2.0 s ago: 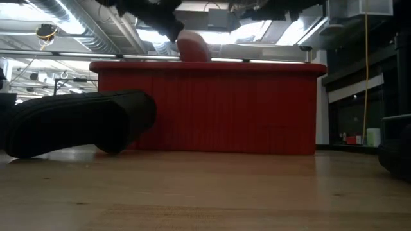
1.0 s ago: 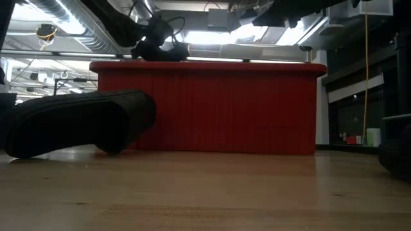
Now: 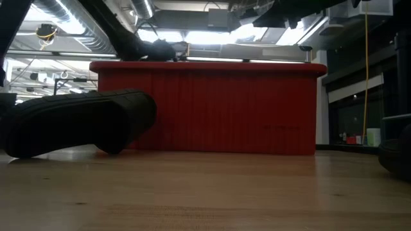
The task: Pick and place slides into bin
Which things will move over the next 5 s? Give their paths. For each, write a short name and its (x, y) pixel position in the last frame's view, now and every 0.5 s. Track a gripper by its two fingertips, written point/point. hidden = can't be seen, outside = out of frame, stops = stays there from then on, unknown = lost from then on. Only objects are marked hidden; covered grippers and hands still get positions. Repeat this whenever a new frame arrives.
robot's left gripper: (187, 106)/(187, 106) (186, 110)/(186, 110) (180, 115)/(180, 115) (177, 118)/(177, 118) (176, 118)/(176, 118) (173, 120)/(174, 121) (174, 120)/(175, 122) (171, 113)/(172, 115) (171, 87)/(173, 89) (174, 41)/(174, 41) (166, 12)/(166, 12)
robot's right gripper: (252, 23)/(252, 23) (252, 23)/(252, 23) (252, 23)/(252, 23) (252, 23)/(252, 23) (252, 25)/(252, 25) (252, 25)/(252, 25) (252, 25)/(252, 25) (252, 25)/(252, 25) (252, 25)/(252, 25) (251, 22)/(251, 22) (250, 1)/(250, 1)

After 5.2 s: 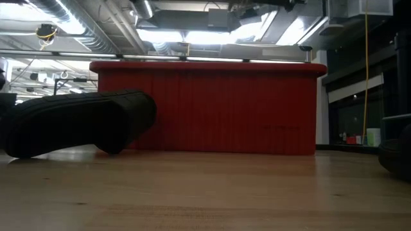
robot's left gripper: outside outside outside outside outside outside outside outside outside (49, 22)/(57, 12) (34, 54)/(49, 53)

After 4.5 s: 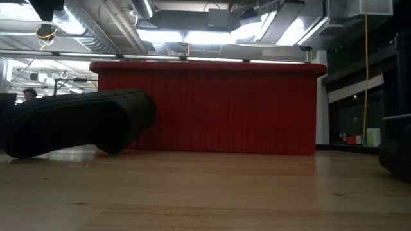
black slide: (78, 123) (78, 123) (78, 123) (78, 123) (78, 123) (78, 123) (78, 123) (78, 123) (79, 123) (82, 123) (76, 112)
robot's left gripper: (49, 22)/(57, 12) (34, 54)/(49, 53) (43, 80)/(60, 82) (63, 81)/(80, 85) (48, 97)/(61, 108) (42, 98)/(56, 110) (42, 100)/(55, 110) (39, 104)/(51, 114) (44, 107)/(54, 114) (52, 109)/(56, 112) (42, 87)/(45, 88)

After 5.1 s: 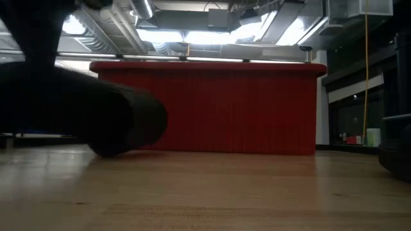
black slide: (74, 108) (73, 133) (68, 135) stops
robot's left gripper: (43, 72)/(45, 72) outside outside (74, 4)/outside outside outside (21, 30)/(26, 1) (8, 47)/(14, 6) (2, 89)/(11, 59) (0, 99)/(11, 75) (22, 140)/(33, 115)

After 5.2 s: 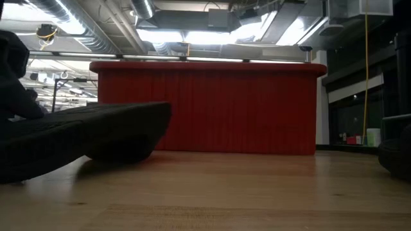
black slide: (67, 138) (67, 137) (76, 135) (80, 122) (67, 62) (55, 3) hidden hidden hidden hidden hidden
robot's left gripper: (31, 144)/(39, 118) (40, 143)/(41, 115) (60, 146)/(58, 121) (77, 120)/(76, 108) (116, 40)/(115, 23) outside outside outside outside outside outside

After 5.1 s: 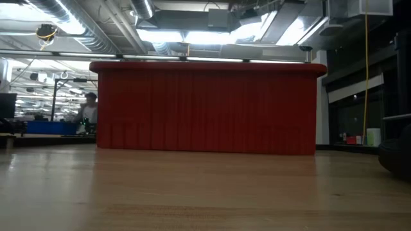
black slide: hidden hidden hidden hidden hidden hidden (215, 1) (214, 4) (217, 21) (222, 45) (227, 69)
robot's right gripper: outside outside outside outside outside outside outside outside (230, 6)/(230, 6) (229, 48)/(230, 47) (230, 67)/(231, 67)

